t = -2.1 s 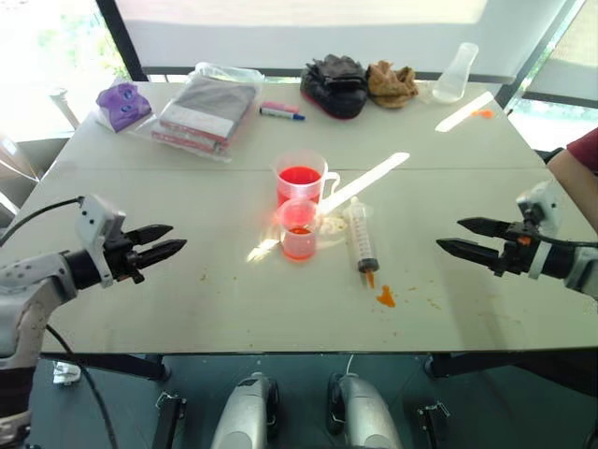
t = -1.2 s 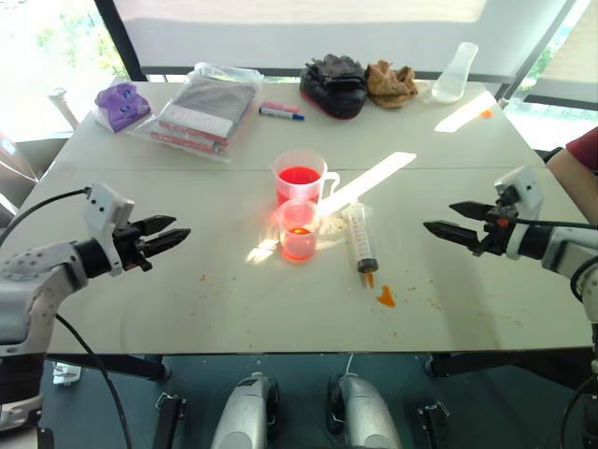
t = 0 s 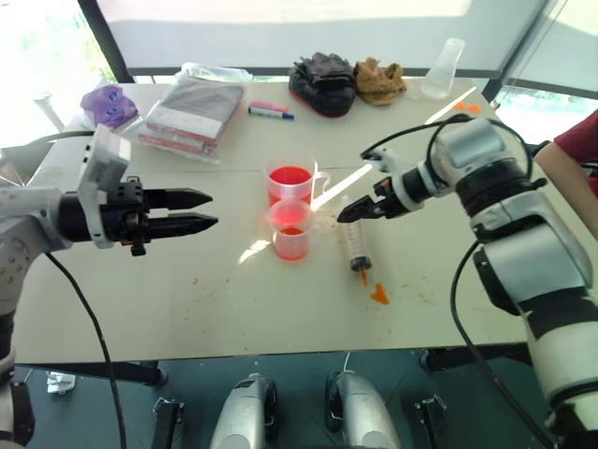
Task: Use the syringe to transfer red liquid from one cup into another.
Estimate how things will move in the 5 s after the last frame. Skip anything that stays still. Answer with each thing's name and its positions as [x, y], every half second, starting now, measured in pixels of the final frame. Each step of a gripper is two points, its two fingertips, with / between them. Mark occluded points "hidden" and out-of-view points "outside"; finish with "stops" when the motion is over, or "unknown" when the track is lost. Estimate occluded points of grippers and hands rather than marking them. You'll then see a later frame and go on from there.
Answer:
clear plastic syringe: [354, 238] [356, 234] [364, 216] [298, 69] [284, 96] [276, 118] [277, 130] [286, 136] [292, 137] [288, 135] [289, 121]
left gripper: [219, 220]/[213, 198] [207, 236]/[201, 214] [199, 222]/[192, 201] [192, 73]/[176, 55] [240, 53]/[225, 36] [264, 63]/[256, 47] [275, 78]/[272, 66] [286, 94]/[283, 85] [287, 90]/[285, 82] [282, 82]/[278, 71] [263, 97]/[257, 83]
right gripper: [336, 221]/[344, 213] [330, 228]/[339, 219] [346, 207]/[354, 199] [283, 62]/[309, 49] [269, 91]/[294, 81] [261, 116]/[285, 104] [263, 133]/[286, 119] [273, 140]/[294, 128] [279, 142]/[301, 131] [277, 146]/[297, 135] [278, 132]/[300, 121]

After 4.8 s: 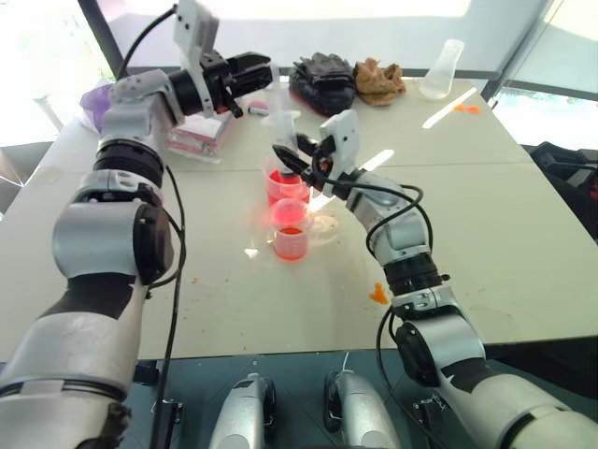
clear plastic syringe: [283, 134] [298, 102] [298, 76] [296, 100] [293, 130] [292, 142] [291, 154] [290, 166] [291, 160] [304, 120] [375, 172]
left gripper: [277, 73]/[271, 59] [242, 133]/[235, 118] [218, 115]/[208, 101] [244, 74]/[235, 59] [284, 51]/[275, 37] [289, 70]/[281, 57] [294, 90]/[288, 78] [298, 109]/[293, 100] [289, 114]/[284, 104] [247, 107]/[238, 91] [229, 185]/[216, 172]
right gripper: [273, 146]/[293, 135] [286, 110]/[309, 100] [284, 78]/[311, 68] [281, 107]/[309, 97] [278, 142]/[306, 134] [277, 153]/[304, 142] [277, 163]/[302, 151] [276, 171]/[301, 158] [277, 161]/[303, 148] [289, 123]/[316, 109] [363, 161]/[372, 157]

